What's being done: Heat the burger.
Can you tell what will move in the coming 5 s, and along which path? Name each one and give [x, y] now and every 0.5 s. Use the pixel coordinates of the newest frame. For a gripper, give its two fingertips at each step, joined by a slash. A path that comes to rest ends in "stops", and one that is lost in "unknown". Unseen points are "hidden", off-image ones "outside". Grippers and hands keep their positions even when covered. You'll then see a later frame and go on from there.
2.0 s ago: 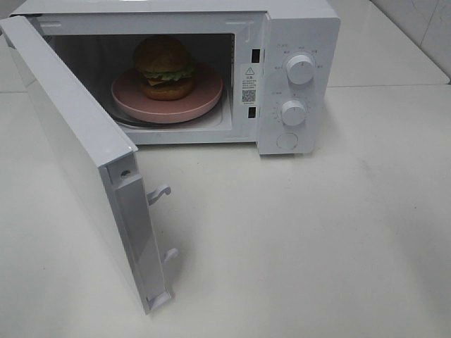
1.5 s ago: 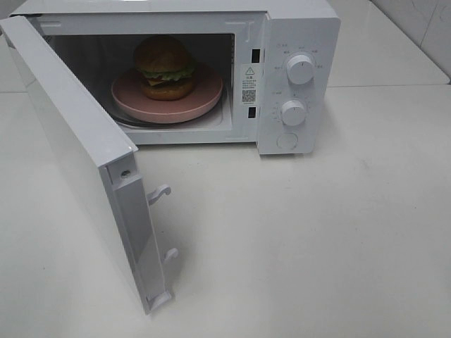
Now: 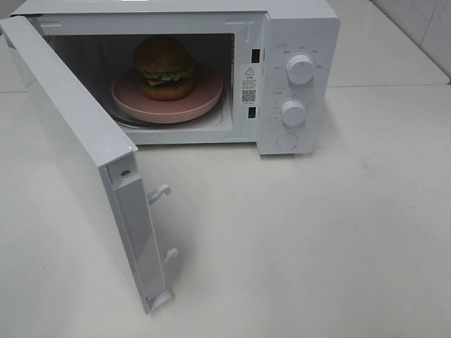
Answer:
white microwave door: [83, 149] [83, 149] [83, 149] [83, 149] [83, 149] [83, 149] [83, 149] [83, 149] [83, 149] [83, 149] [93, 143]

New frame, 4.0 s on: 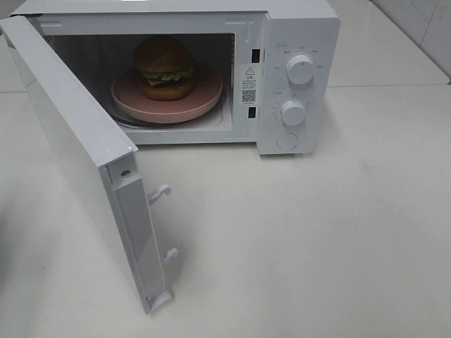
white microwave door: [83, 149] [83, 149] [93, 143] [119, 129] [136, 115] [140, 104] [144, 93] [144, 88] stops
left gripper: outside outside [38, 128]/[41, 133] [77, 121]/[79, 127] [112, 115]/[115, 120] [145, 108]/[147, 113] [178, 102]/[180, 106] [213, 94]/[216, 98] [228, 94]/[230, 98] [241, 101]/[244, 106] [234, 131]/[238, 135]

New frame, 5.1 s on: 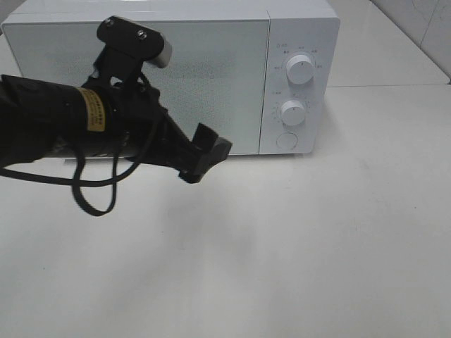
left gripper: [227, 143]/[230, 148] [92, 167]/[95, 172] outside outside outside outside outside outside outside outside outside

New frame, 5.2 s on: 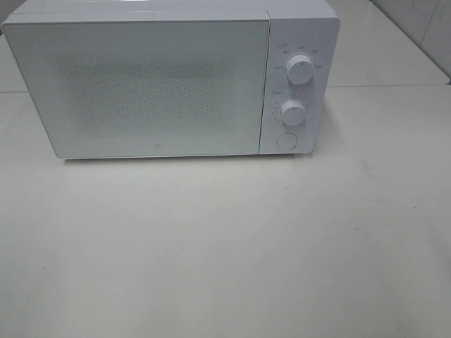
right gripper: outside [438, 121]/[444, 106] [402, 103]/[409, 89] [371, 109]/[392, 103] [343, 127]/[385, 132] [300, 121]/[345, 128] [280, 118]/[330, 122] [265, 117]/[323, 118] [261, 113]/[322, 113] [264, 112]/[323, 112] [267, 113]/[321, 113]

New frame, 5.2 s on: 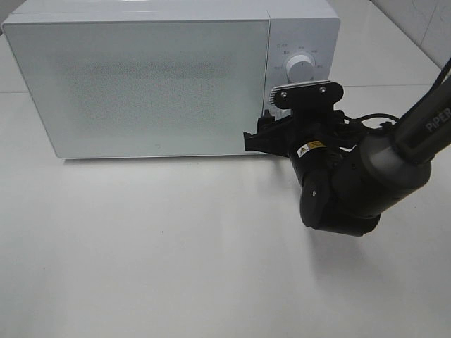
right gripper: [268, 113]/[321, 113] [278, 113]/[310, 112] [280, 110]/[307, 115] [283, 107]/[304, 119] [286, 104]/[301, 122] [294, 101]/[292, 124] [296, 101]/[290, 124] [296, 101]/[290, 124] [299, 100]/[290, 128] [305, 97]/[295, 134] [308, 94]/[302, 136]

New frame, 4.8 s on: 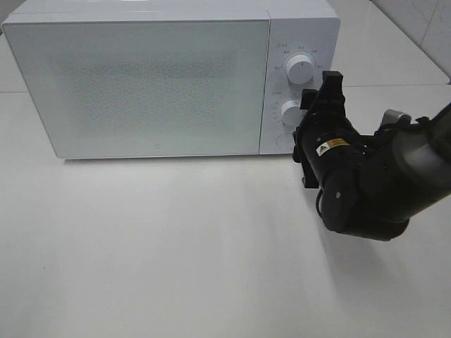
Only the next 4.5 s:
right gripper: [309, 94]/[298, 137] [303, 88]/[303, 123] [292, 116]/[297, 129] [314, 189]/[317, 181] [376, 233]/[380, 225] outside outside outside outside outside

